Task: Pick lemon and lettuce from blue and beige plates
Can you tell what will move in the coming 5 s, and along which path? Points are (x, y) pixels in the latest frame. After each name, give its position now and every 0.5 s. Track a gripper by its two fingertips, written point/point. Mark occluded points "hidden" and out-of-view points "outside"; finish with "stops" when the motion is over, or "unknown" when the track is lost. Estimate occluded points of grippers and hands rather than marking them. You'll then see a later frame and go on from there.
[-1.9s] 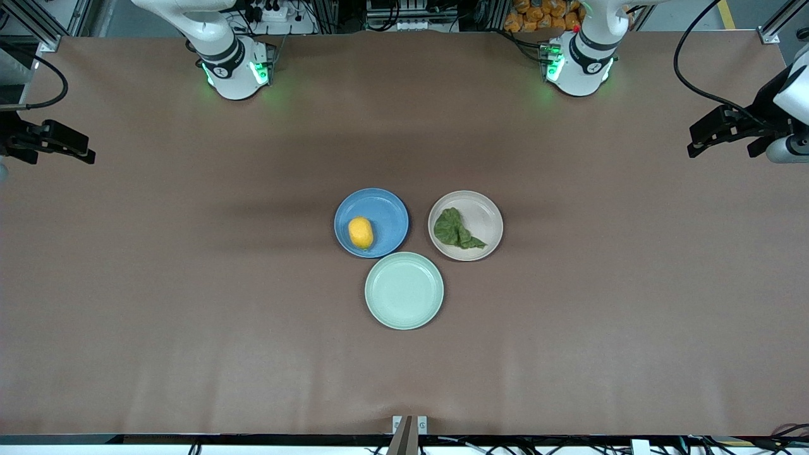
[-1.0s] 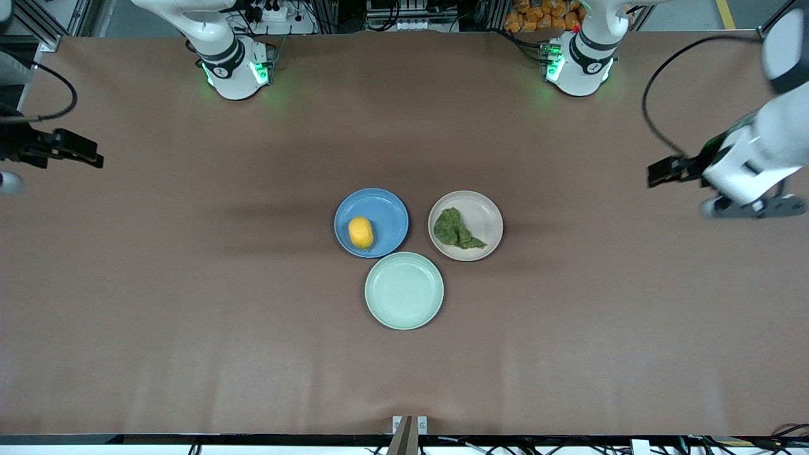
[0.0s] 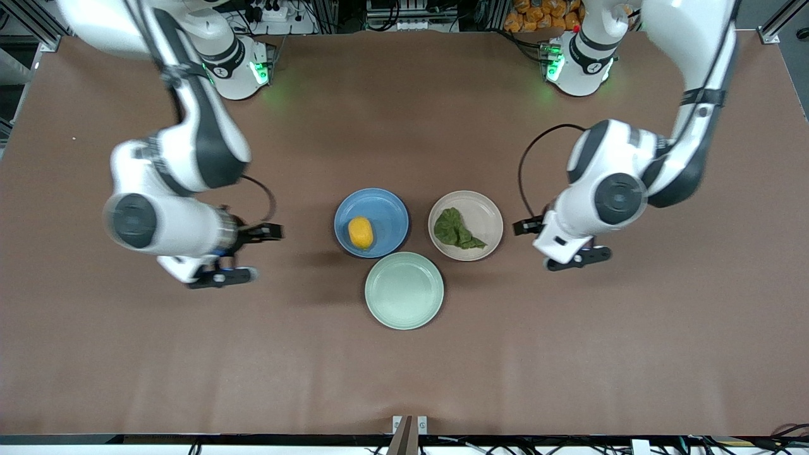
yellow lemon: (360, 233) (360, 233) (360, 233) (362, 233) (364, 233) (330, 242) (286, 254) (229, 265) (217, 270) (209, 266) (204, 260)
green lettuce leaf: (456, 230) (456, 230) (456, 230) (457, 230) (457, 230) (495, 236) (545, 243) (597, 250) (606, 250) (606, 253) (600, 255)
robot's left gripper: (522, 229)/(559, 221) (479, 228)/(512, 217) (460, 229)/(490, 216) (451, 235)/(478, 220) (455, 234)/(462, 230) (460, 236)/(461, 236) (529, 246)/(530, 245) (600, 255)/(601, 254) (608, 255)/(609, 254) (612, 254)/(613, 254) (604, 261)/(621, 256)
robot's right gripper: (239, 240)/(277, 235) (306, 243)/(342, 238) (336, 240)/(370, 235) (347, 237)/(379, 232) (355, 235)/(377, 232) (346, 237)/(367, 235) (290, 255)/(312, 251) (224, 266)/(247, 261) (199, 273)/(221, 268) (201, 267)/(222, 263) (194, 261)/(215, 257)

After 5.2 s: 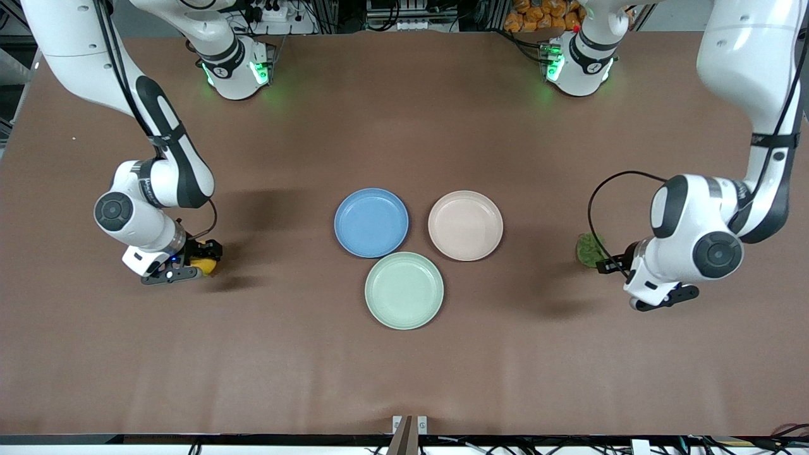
robot's left gripper: (604, 264)/(630, 257) (620, 249)/(661, 239) (632, 217)/(679, 207) (637, 196)/(686, 188) (641, 196)/(691, 188) (643, 195)/(693, 188) (652, 188)/(702, 182) (654, 187)/(704, 182) (675, 177)/(728, 174) (678, 169)/(732, 167) (683, 168)/(737, 166)
robot's right gripper: (188, 262)/(215, 258) (159, 267)/(196, 261) (133, 229)/(174, 221) (98, 182)/(142, 176) (68, 156)/(116, 151) (40, 143)/(92, 138) (35, 154)/(88, 149) (33, 162)/(87, 157) (29, 169)/(82, 164) stops

